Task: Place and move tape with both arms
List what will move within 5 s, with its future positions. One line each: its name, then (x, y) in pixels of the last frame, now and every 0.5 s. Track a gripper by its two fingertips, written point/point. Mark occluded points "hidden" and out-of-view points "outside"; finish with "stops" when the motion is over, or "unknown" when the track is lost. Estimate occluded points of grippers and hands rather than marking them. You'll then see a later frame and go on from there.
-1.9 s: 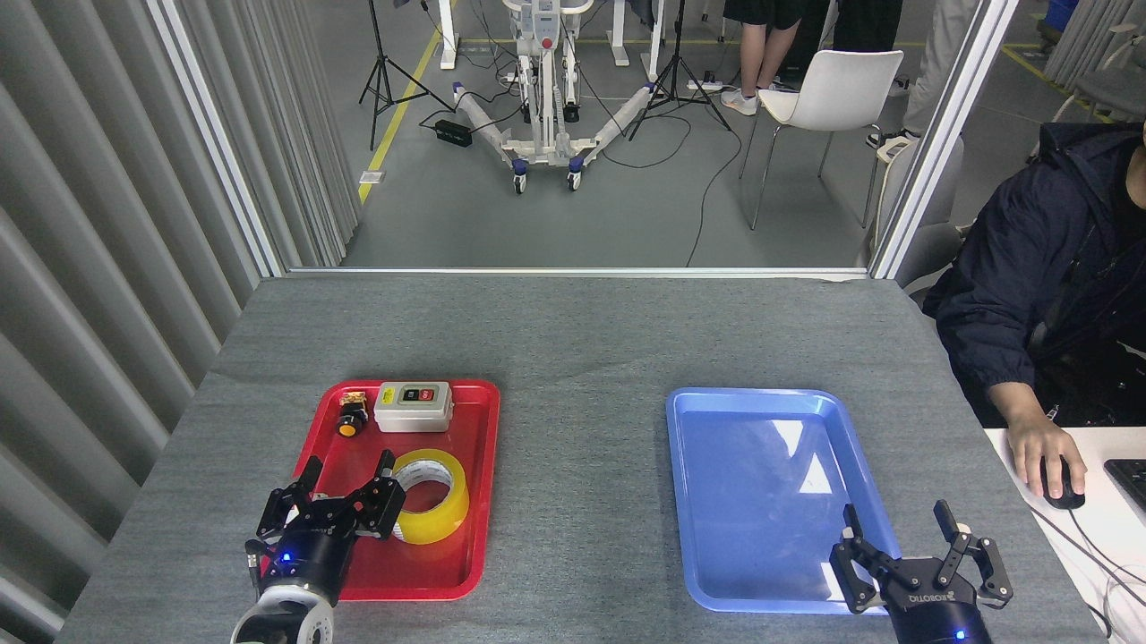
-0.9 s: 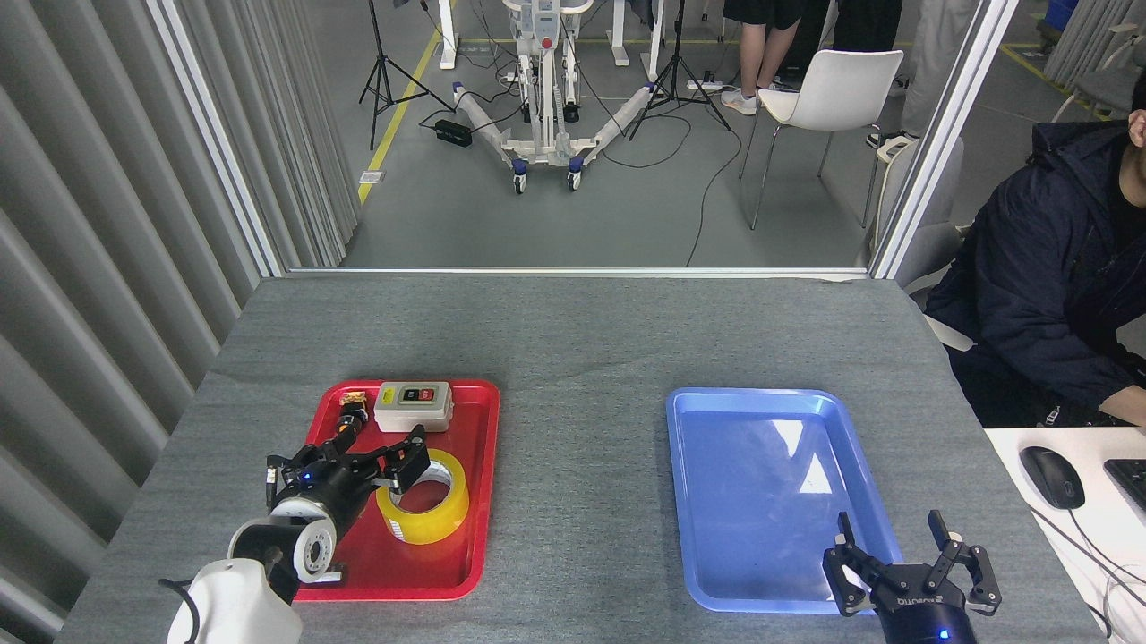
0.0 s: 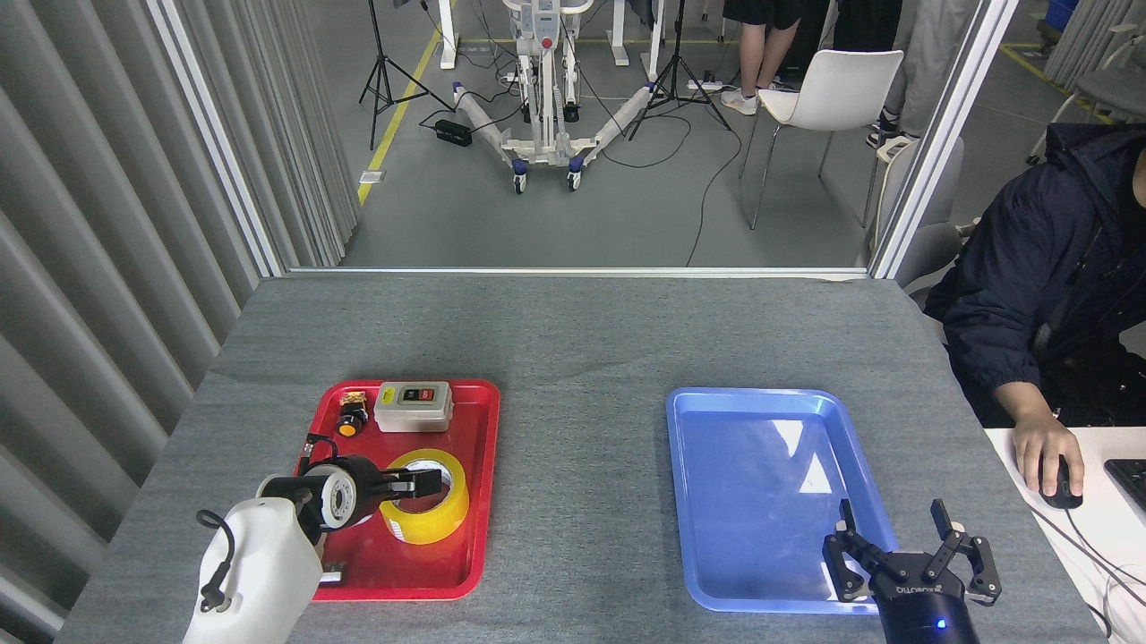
yellow tape roll: (424, 495) (424, 495) (424, 495) (424, 495) (424, 495) (425, 495) (430, 495) (425, 484) (420, 421) (431, 427) (526, 541)
robot's left gripper: (368, 476)/(431, 473) (370, 480)/(433, 479) (370, 473)/(418, 473) (368, 475)/(411, 476) (376, 478)/(409, 480) (382, 478)/(410, 481) (390, 479)/(407, 480) (390, 472)/(396, 473) (382, 414)/(386, 413) (420, 431)/(420, 430) (509, 533)/(509, 533)
robot's right gripper: (931, 502)/(846, 502) (909, 492)/(826, 493) (905, 494)/(826, 497) (909, 492)/(829, 495) (910, 495)/(829, 498) (911, 497)/(831, 500) (912, 499)/(832, 501) (911, 499)/(831, 502) (910, 497)/(830, 499) (913, 500)/(834, 502) (914, 482)/(853, 484)

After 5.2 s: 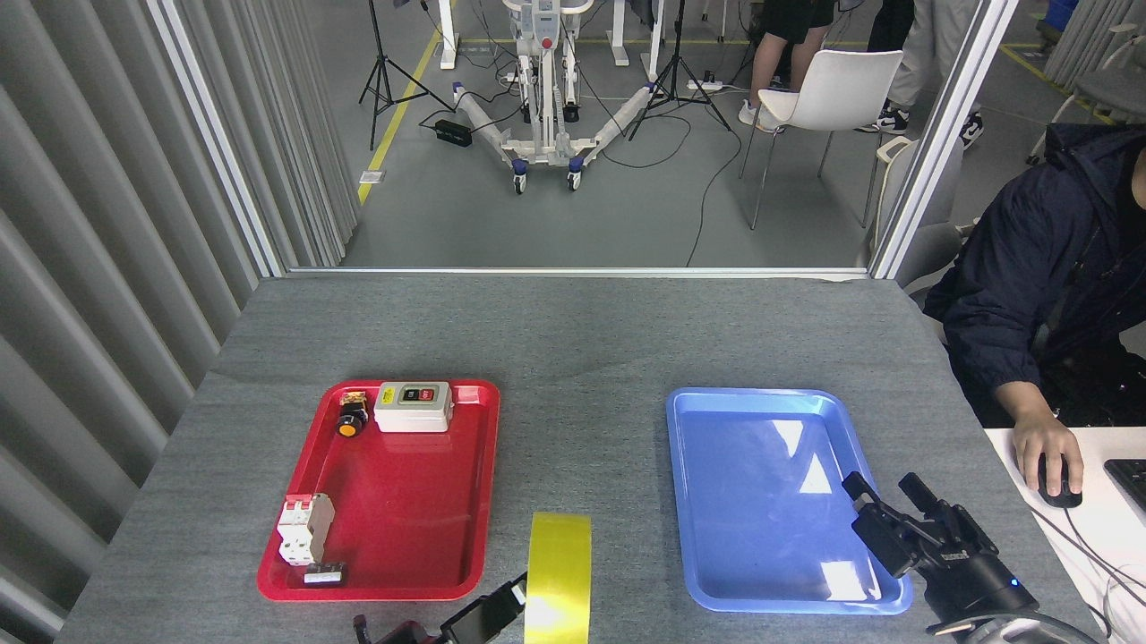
yellow tape roll: (559, 580) (633, 621) (646, 585) (644, 576) (645, 568) (650, 556) (650, 546) (646, 541) (643, 539) (643, 535) (698, 492)
robot's left gripper: (552, 568)/(552, 568) (623, 610)/(623, 610) (635, 569)/(635, 569) (629, 561)/(629, 562) (636, 556)/(637, 556) (636, 541)/(636, 541) (636, 533)/(637, 532) (630, 530)/(631, 530) (609, 533)/(621, 531) (586, 520)/(598, 514) (504, 468)/(511, 457)
robot's right gripper: (903, 476)/(851, 477) (828, 544)/(809, 554) (854, 537)/(867, 544) (769, 605)/(782, 618) (704, 595)/(726, 612) (651, 575)/(665, 591) (663, 547)/(674, 559) (653, 542)/(658, 548) (650, 541)/(653, 546) (647, 539)/(650, 543) (690, 494)/(690, 500)

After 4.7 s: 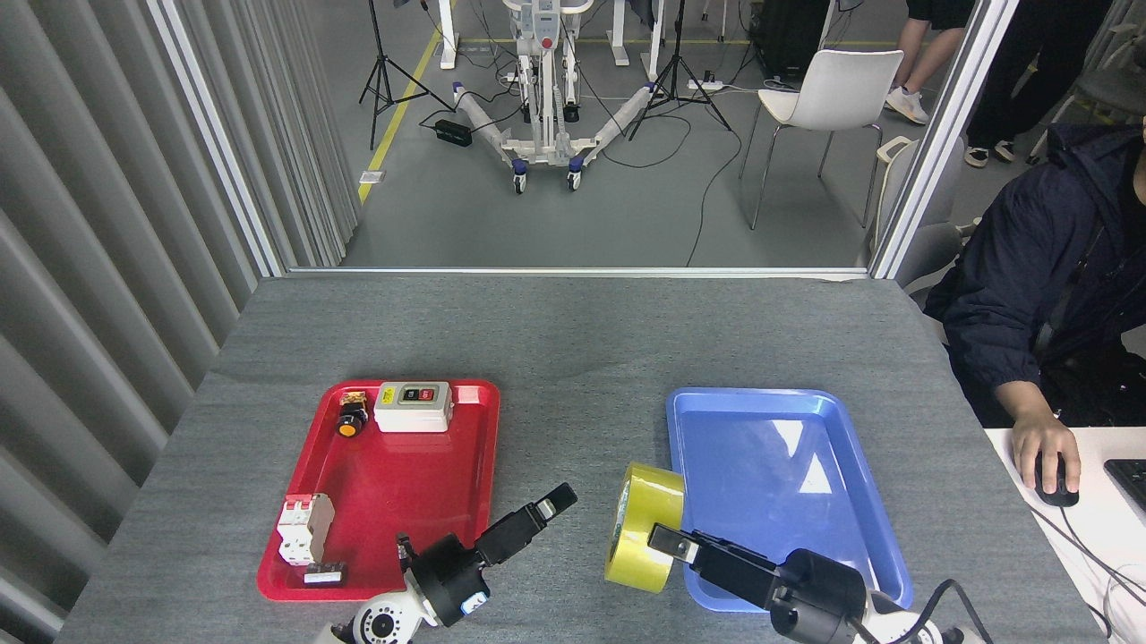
yellow tape roll: (645, 528) (741, 464) (778, 442) (809, 458) (798, 469) (788, 476) stops
robot's left gripper: (560, 497)/(569, 488) (423, 428)/(438, 421) (307, 425)/(381, 437) (295, 448)/(366, 453) (289, 435)/(360, 438) (287, 423)/(358, 428) (276, 423)/(347, 427) (267, 428)/(339, 432) (266, 434)/(338, 437) stops
robot's right gripper: (652, 527)/(655, 531) (735, 462)/(729, 463) (756, 442)/(742, 441) (783, 451)/(764, 449) (767, 469)/(749, 466) (778, 474)/(736, 466) (780, 462)/(720, 454) (824, 405)/(765, 404) (896, 405)/(823, 407) (936, 485)/(857, 486) (935, 485)/(857, 482)

